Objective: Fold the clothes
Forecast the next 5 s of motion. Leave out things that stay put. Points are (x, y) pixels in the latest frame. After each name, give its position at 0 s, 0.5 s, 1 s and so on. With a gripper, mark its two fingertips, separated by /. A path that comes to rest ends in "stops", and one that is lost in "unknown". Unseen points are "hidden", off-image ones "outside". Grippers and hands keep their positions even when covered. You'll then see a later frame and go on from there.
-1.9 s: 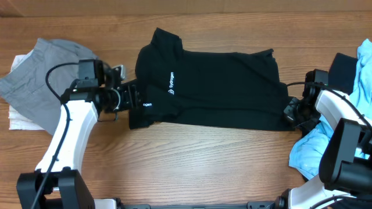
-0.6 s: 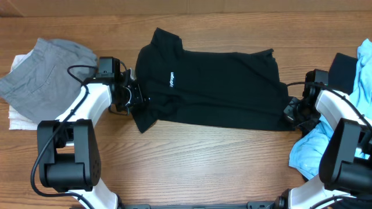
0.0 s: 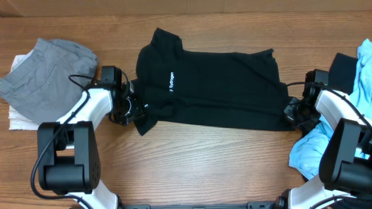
black t-shirt: (208, 88) (206, 94) (205, 100) stops
robot's left gripper: (137, 118)/(147, 113) (127, 124)/(135, 120) (110, 137)/(117, 134) (118, 77)/(140, 72) (136, 48)/(155, 44) (143, 44)/(158, 40) (160, 43)/(161, 43) (159, 45)/(159, 45) (158, 51)/(158, 51) (157, 52)/(157, 52) (154, 54)/(155, 54)
robot's right gripper: (292, 122)/(292, 123) (292, 127)/(292, 128) (292, 136)/(293, 137) (289, 85)/(308, 98) (280, 85)/(300, 95) (281, 83)/(300, 94) (285, 78)/(299, 85) (273, 59)/(292, 66) (261, 65)/(272, 68) (267, 68)/(267, 68) (283, 61)/(283, 61)

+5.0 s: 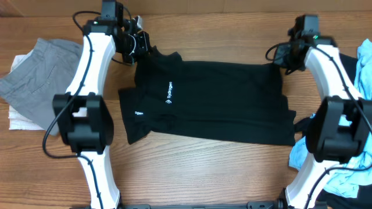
black t-shirt: (206, 100) (209, 109) (210, 114) (212, 119) (212, 120) (211, 120) (209, 120) stops
robot's left gripper: (154, 54)/(155, 54) (147, 83)/(147, 83) (142, 95)/(142, 95) (149, 123)/(149, 123) (148, 133)/(148, 133) (153, 110)/(153, 110) (145, 115)/(149, 114) (128, 113)/(152, 107) (124, 110)/(151, 102) stops
robot's right gripper: (283, 61)/(283, 61) (297, 87)/(298, 87) (303, 101)/(303, 101) (298, 115)/(298, 115) (293, 123)/(295, 124) (293, 118)/(295, 118) (289, 116)/(299, 120) (281, 113)/(297, 119) (277, 124)/(287, 128) (277, 124)/(277, 125) (270, 114)/(285, 120)

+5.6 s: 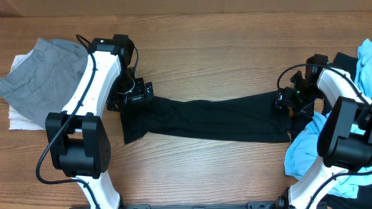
black t-shirt: (206, 118) (206, 119) (206, 119) (206, 120) (206, 120) (206, 119) (208, 116) (202, 118) (184, 118) stops
robot's right gripper: (274, 108)/(294, 115) (266, 121)/(276, 124) (266, 119)/(277, 122) (273, 102)/(295, 107) (266, 115)/(286, 120) (272, 118)/(272, 118) (275, 105)/(276, 105) (263, 111)/(264, 111) (216, 110)/(217, 110) (197, 113)/(209, 112) (220, 101)/(240, 101)

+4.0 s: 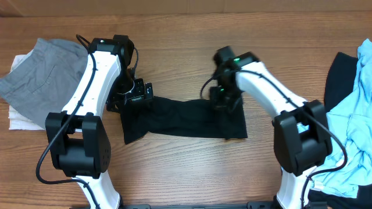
black t-shirt: (184, 118) (183, 118) (183, 117) (183, 117) (180, 118) (165, 122) (168, 122) (171, 122) (173, 123) stops
robot's left gripper: (123, 113)/(150, 106) (122, 113)/(150, 106) (117, 115)/(146, 109) (120, 120)/(146, 114) (141, 118)/(142, 118) (113, 116)/(115, 115) (133, 111)/(134, 111) (164, 118)/(170, 120) (176, 121)/(193, 122) (120, 91)/(146, 82) (100, 96)/(124, 81)
robot's right gripper: (216, 110)/(217, 110) (197, 113)/(209, 112) (220, 101)/(240, 101) (238, 96)/(261, 99) (238, 96)/(261, 99) (238, 96)/(262, 99) (240, 95)/(267, 97) (240, 96)/(267, 99) (240, 96)/(267, 99) (210, 105)/(230, 103) (165, 131)/(187, 116)

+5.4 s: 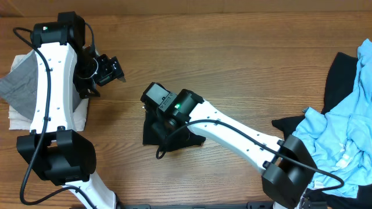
black t-shirt: (174, 123) (177, 124) (178, 124) (179, 124) (184, 127) (178, 124) (174, 122) (172, 122) (170, 122) stops
robot's left gripper: (101, 96)/(125, 81) (101, 96)/(125, 81) (111, 89)/(136, 79) (140, 94)/(165, 90) (149, 118)/(171, 117) (136, 132)/(158, 126) (135, 112)/(157, 101) (153, 103)/(168, 103) (157, 108)/(168, 109) (163, 108)/(165, 108) (158, 109)/(169, 110)
robot's right gripper: (168, 132)/(170, 130) (222, 123)/(228, 123) (213, 126)/(222, 125) (191, 113)/(198, 112) (203, 154)/(209, 153) (209, 135)/(216, 135) (216, 124)/(224, 125) (196, 130)/(206, 131) (180, 137)/(188, 138) (183, 143)/(183, 143) (184, 142)/(184, 142)

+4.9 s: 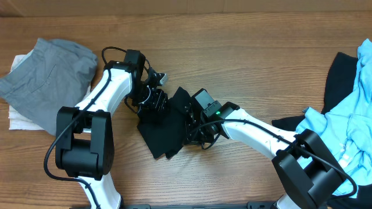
black t-shirt: (169, 122) (169, 122) (170, 121) (169, 120) (164, 121) (162, 121) (151, 111) (122, 85) (93, 60) (80, 58) (71, 63)
robot's left gripper: (158, 109)/(169, 110) (165, 113)/(172, 115) (161, 110)/(161, 110) (154, 114)/(154, 114) (139, 124)/(142, 124) (124, 111)/(149, 104) (139, 112)/(156, 106) (150, 95)/(150, 94) (80, 47)/(81, 47) (26, 46)/(30, 44) (8, 78)/(25, 63)
robot's right gripper: (184, 142)/(184, 142) (184, 142)/(184, 142) (191, 143)/(191, 143) (203, 128)/(203, 128) (207, 133)/(209, 133) (217, 132)/(225, 133) (217, 133)/(225, 134) stops

